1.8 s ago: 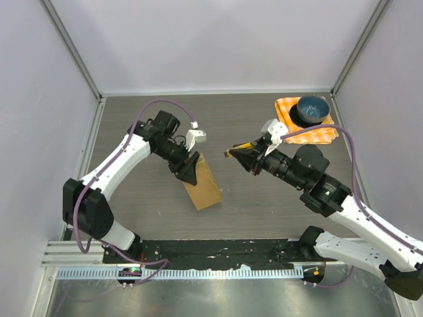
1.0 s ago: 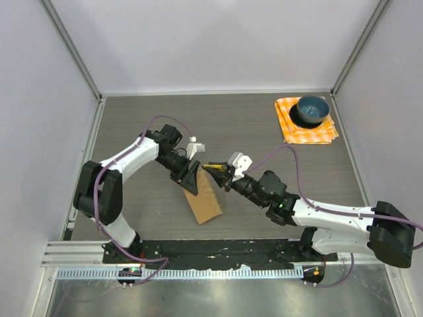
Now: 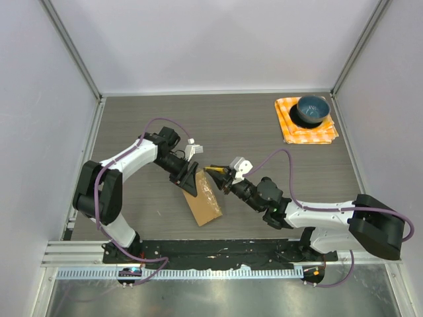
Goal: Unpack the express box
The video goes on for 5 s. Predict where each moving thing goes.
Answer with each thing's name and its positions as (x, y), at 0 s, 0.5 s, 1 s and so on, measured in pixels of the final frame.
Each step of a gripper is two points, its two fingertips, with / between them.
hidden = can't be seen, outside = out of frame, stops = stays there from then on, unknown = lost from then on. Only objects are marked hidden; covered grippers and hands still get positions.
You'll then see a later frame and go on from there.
brown cardboard box: (202, 197) (202, 197) (202, 197) (200, 197) (198, 197) (195, 198) (194, 200) (195, 202) (194, 199) (191, 192) (189, 188)
yellow utility knife: (215, 169) (214, 171) (214, 171) (212, 168) (211, 170) (209, 177) (209, 183) (210, 189) (210, 193) (209, 192) (206, 194)
robot's left gripper: (191, 192)/(197, 195) (191, 192)/(197, 195) (191, 192)/(197, 195) (190, 192)/(196, 195) (188, 191)/(194, 195) (184, 191)/(191, 195) (185, 192)/(191, 197) (184, 195)/(191, 199) (184, 191)/(190, 195) (180, 185)/(187, 191) (178, 180)/(186, 188)
robot's right gripper: (208, 169)/(211, 166) (207, 171)/(210, 168) (206, 171)/(209, 168) (201, 168)/(204, 165) (203, 171)/(206, 168) (199, 175)/(202, 173) (202, 184)/(205, 182) (204, 190)/(207, 188) (217, 208)/(219, 206) (214, 202)/(216, 200) (212, 205)/(214, 203)

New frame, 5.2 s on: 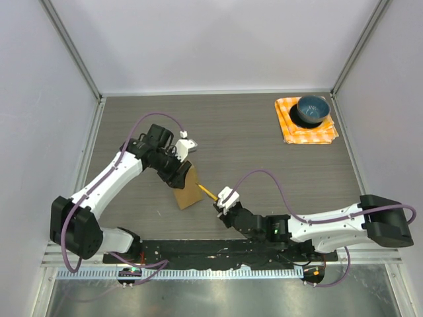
yellow utility knife: (209, 193) (214, 192) (218, 191) (215, 191) (202, 192) (204, 195) (208, 191) (216, 179) (218, 175) (215, 179) (214, 178)
robot's left gripper: (177, 178)/(184, 186) (178, 177)/(190, 194) (176, 175)/(188, 194) (178, 156)/(188, 179) (187, 170)/(186, 198) (194, 187)/(192, 196) (193, 195)/(193, 196) (203, 182)/(203, 182) (201, 184)/(201, 185) (198, 188)/(198, 188) (198, 187)/(197, 188)
robot's right gripper: (214, 204)/(216, 202) (220, 203)/(222, 201) (224, 203)/(226, 201) (219, 201)/(221, 199) (205, 207)/(207, 205) (205, 208)/(206, 205) (206, 207)/(212, 197) (214, 202)/(225, 182) (204, 191)/(216, 173) (198, 182)/(205, 166) (198, 178)/(199, 174)

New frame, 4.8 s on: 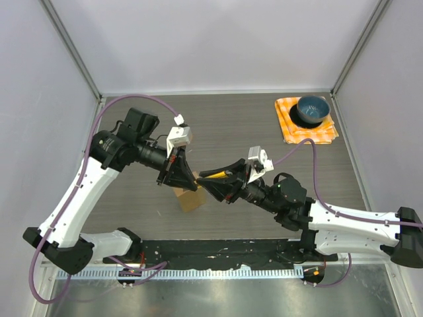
yellow utility knife: (214, 178) (215, 177) (226, 176) (228, 177) (228, 179) (221, 181) (213, 182) (208, 180) stops
robot's left gripper: (198, 187)/(198, 188) (185, 166)/(192, 189) (176, 169)/(187, 191) (180, 172)/(190, 194) (179, 176)/(188, 195) (178, 177)/(183, 187) (181, 180)/(186, 188) (180, 183)/(185, 190) stops
robot's right gripper: (198, 178)/(200, 172) (205, 175)/(207, 171) (216, 173)/(219, 170) (218, 175)/(220, 172) (221, 178)/(223, 175) (213, 179)/(216, 176) (203, 176)/(206, 174) (199, 176)/(202, 173) stops

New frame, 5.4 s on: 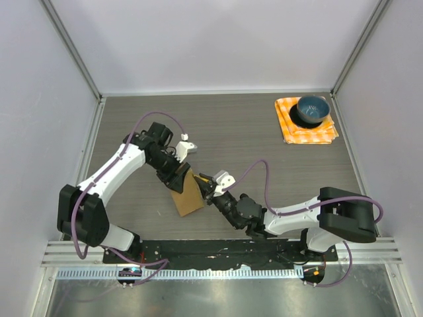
yellow utility knife: (204, 180) (205, 183) (206, 184) (207, 186) (208, 190) (209, 198) (210, 205) (213, 203) (212, 201) stops
robot's right gripper: (196, 177)/(199, 174) (196, 180)/(200, 178) (199, 182)/(202, 180) (200, 185)/(204, 183) (200, 186)/(203, 184) (203, 198)/(206, 196) (212, 209)/(215, 207) (212, 207)/(215, 205) (211, 204)/(214, 201) stops

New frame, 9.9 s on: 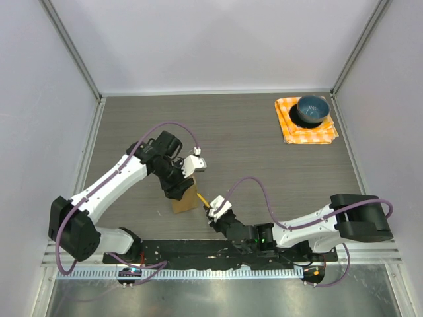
yellow utility knife: (205, 201) (205, 199) (204, 197) (209, 195) (215, 193) (219, 194) (221, 195) (215, 199) (204, 200) (201, 200) (202, 197)
robot's left gripper: (179, 189)/(182, 200) (180, 187)/(183, 198) (181, 185)/(183, 197) (180, 183)/(183, 195) (182, 190)/(185, 200) (176, 182)/(181, 193) (171, 182)/(181, 201) (173, 172)/(182, 194) (189, 175)/(186, 202) (194, 186)/(191, 198) (195, 191)/(193, 200)
robot's right gripper: (206, 204)/(209, 201) (205, 201)/(208, 198) (205, 198)/(208, 196) (204, 195)/(207, 193) (214, 201)/(217, 198) (221, 197)/(224, 195) (221, 199)/(224, 196) (216, 203)/(218, 201) (202, 201)/(204, 198) (198, 202)/(200, 199) (200, 199)/(202, 195)

